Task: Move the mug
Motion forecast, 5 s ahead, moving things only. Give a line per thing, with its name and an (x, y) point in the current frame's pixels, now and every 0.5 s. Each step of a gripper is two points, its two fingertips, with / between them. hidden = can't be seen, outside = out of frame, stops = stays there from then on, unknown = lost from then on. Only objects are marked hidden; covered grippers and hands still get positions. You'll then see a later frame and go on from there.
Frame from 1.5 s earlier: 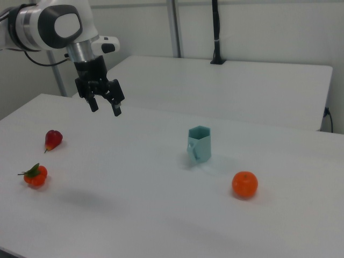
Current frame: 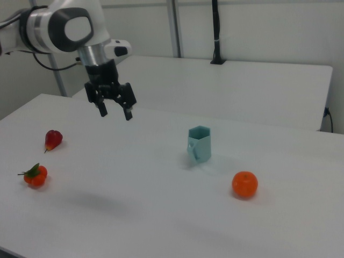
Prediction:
light blue hexagonal mug: (199, 145) (199, 145) (199, 145) (199, 145) (199, 145) (199, 145) (199, 144) (199, 143) (200, 142) (198, 136) (171, 128)
gripper: (129, 119)/(106, 116) (175, 133)/(153, 128) (193, 144)/(172, 138) (197, 147)/(176, 142) (198, 150)/(176, 144) (197, 151)/(176, 145) (198, 160)/(179, 154) (196, 159)/(185, 156) (194, 157)/(190, 156) (195, 154)/(190, 152) (169, 140)/(165, 138)

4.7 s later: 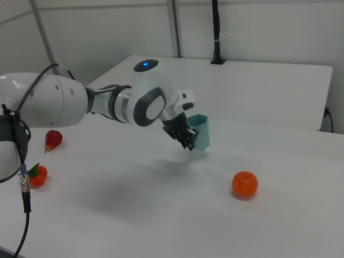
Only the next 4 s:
light blue hexagonal mug: (197, 133) (155, 126) (131, 147) (107, 167) (105, 172) (104, 173) stops
gripper: (191, 149)/(187, 147) (149, 141)/(144, 140) (112, 164)/(108, 163) (102, 181)/(97, 180) (100, 186)/(94, 185) (103, 190)/(85, 187) (102, 175)/(80, 172) (100, 122)/(79, 120) (98, 112)/(77, 110)

